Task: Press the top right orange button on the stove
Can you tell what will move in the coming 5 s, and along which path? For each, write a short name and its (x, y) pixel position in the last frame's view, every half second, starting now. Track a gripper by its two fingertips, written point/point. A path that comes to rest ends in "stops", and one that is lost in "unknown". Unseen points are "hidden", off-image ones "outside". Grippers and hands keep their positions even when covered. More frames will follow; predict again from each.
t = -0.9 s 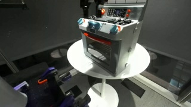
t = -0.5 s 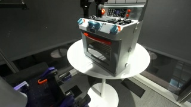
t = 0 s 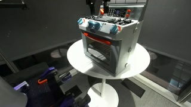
black robot gripper: (93, 15)/(106, 13) (101, 10)/(115, 8) (109, 8)/(123, 7) (117, 9)/(131, 9) (124, 10)/(138, 11) (127, 11)/(141, 12) (127, 11)/(141, 12) (126, 10)/(140, 10) (120, 8)/(134, 8) (112, 8)/(125, 7) outside

